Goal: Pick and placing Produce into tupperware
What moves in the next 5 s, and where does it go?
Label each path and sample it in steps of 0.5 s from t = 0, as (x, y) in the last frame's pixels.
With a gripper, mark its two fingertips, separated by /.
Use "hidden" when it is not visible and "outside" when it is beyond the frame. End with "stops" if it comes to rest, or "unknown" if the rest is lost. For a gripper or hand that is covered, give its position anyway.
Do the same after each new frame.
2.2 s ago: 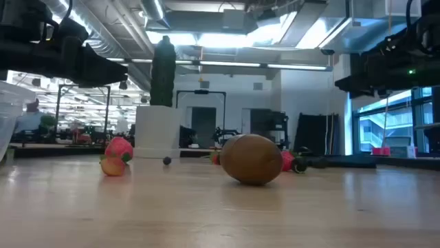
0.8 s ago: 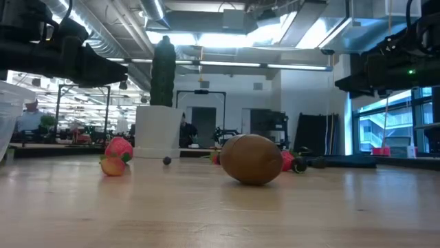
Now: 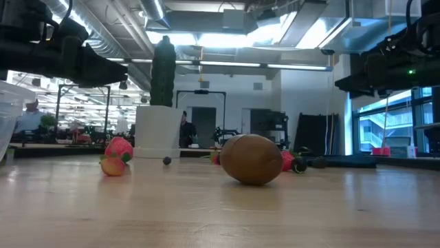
robot's left gripper: (127, 77)/(127, 70) (127, 77)/(127, 70) (127, 77)/(127, 70) (127, 77)/(127, 70) (127, 76)/(127, 70) (127, 76)/(127, 69) (128, 66)/(126, 55) (139, 61)/(133, 50) (139, 99)/(126, 93) (132, 134)/(121, 134) (126, 148)/(115, 151)

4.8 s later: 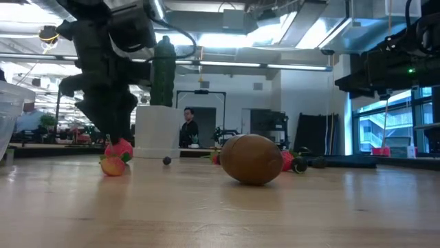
red strawberry: (119, 151) (119, 151) (119, 151) (119, 151) (119, 150) (119, 138) (102, 92) hidden hidden hidden hidden
robot's left gripper: (128, 143)/(118, 145) (123, 155)/(112, 159) (127, 158)/(117, 163) (127, 158)/(117, 162) (127, 158)/(120, 161) (124, 153)/(116, 154) (114, 105)/(102, 91) (0, 79)/outside outside outside outside

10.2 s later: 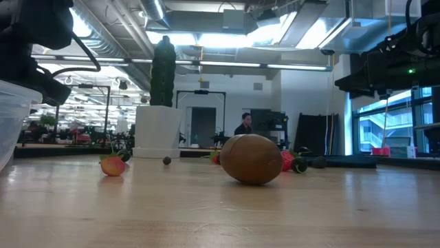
red strawberry: hidden hidden hidden hidden (38, 68) (39, 15) (2, 33) hidden hidden hidden hidden
robot's left gripper: outside outside outside outside (50, 80)/(50, 66) (34, 16)/outside outside outside outside outside outside

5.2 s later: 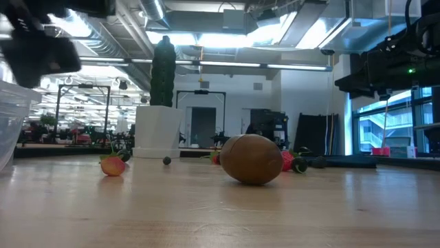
small yellow-red strawberry: (113, 165) (113, 165) (113, 165) (113, 165) (113, 165) (113, 165) (113, 165) (112, 165) (111, 156) (112, 112) (46, 50)
robot's left gripper: (30, 87)/outside (116, 102)/(106, 74) (122, 119)/(129, 101) (110, 141)/(119, 128) (114, 159)/(121, 146) (113, 158)/(119, 147) (115, 156)/(118, 149) (116, 154)/(117, 151) (116, 153)/(116, 153) (121, 125)/(121, 125) (48, 19)/(46, 17)

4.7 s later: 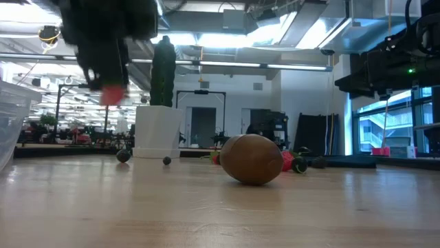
small yellow-red strawberry: (112, 94) (1, 21) hidden hidden hidden hidden hidden hidden hidden hidden hidden
robot's left gripper: (118, 80)/(118, 80) outside outside outside outside (27, 51)/outside (128, 85)/(127, 77) (135, 104)/(142, 102) (134, 116)/(145, 117) (119, 143)/(130, 147) (120, 153)/(132, 158)

